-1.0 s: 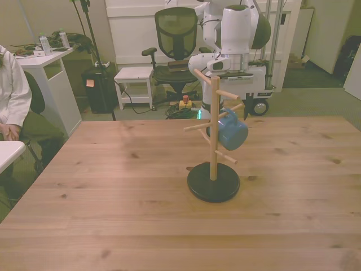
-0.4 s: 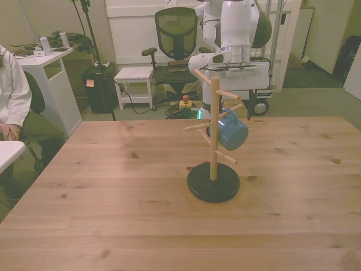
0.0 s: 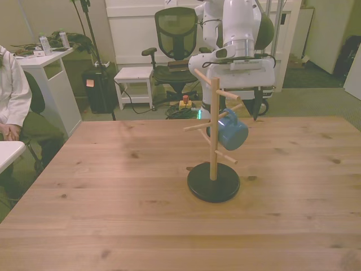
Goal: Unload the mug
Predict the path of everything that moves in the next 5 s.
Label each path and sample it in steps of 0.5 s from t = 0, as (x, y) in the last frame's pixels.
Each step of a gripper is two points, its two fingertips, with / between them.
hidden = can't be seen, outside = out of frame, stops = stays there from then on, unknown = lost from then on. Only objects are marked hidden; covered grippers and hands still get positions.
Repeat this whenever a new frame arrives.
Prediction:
blue mug: (231, 132) (231, 132) (231, 132) (233, 132) (233, 132) (233, 133) (235, 134) (241, 135) (244, 133) (246, 132) (248, 127)
wooden mug tree with black base: (214, 145) (214, 145) (214, 145) (214, 145) (215, 145) (214, 145) (215, 145) (222, 146) stops
gripper: (228, 120)/(254, 118) (230, 116)/(257, 114) (222, 117)/(250, 115) (227, 131)/(255, 129) (231, 133)/(258, 131) (235, 133)/(254, 131) (239, 132)/(248, 131) (243, 131)/(244, 130) (246, 128)/(247, 128) (249, 126)/(250, 126) (252, 122)/(253, 122)

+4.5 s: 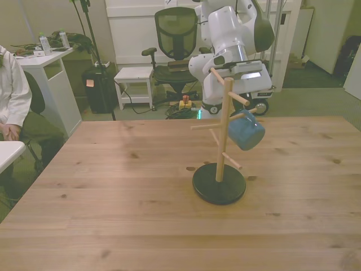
blue mug: (246, 132) (248, 127) (250, 123) (252, 119) (268, 123) (284, 132) (298, 144) (293, 152) (289, 159) (288, 161) (288, 162)
gripper: (249, 126)/(250, 126) (252, 122)/(253, 122) (257, 118)/(257, 118) (265, 116)/(265, 116) (278, 114)/(278, 114) (296, 123)/(297, 123) (308, 137)/(308, 137) (302, 147)/(302, 146) (300, 155)/(300, 155) (300, 156)/(300, 156) (297, 153)/(305, 151)

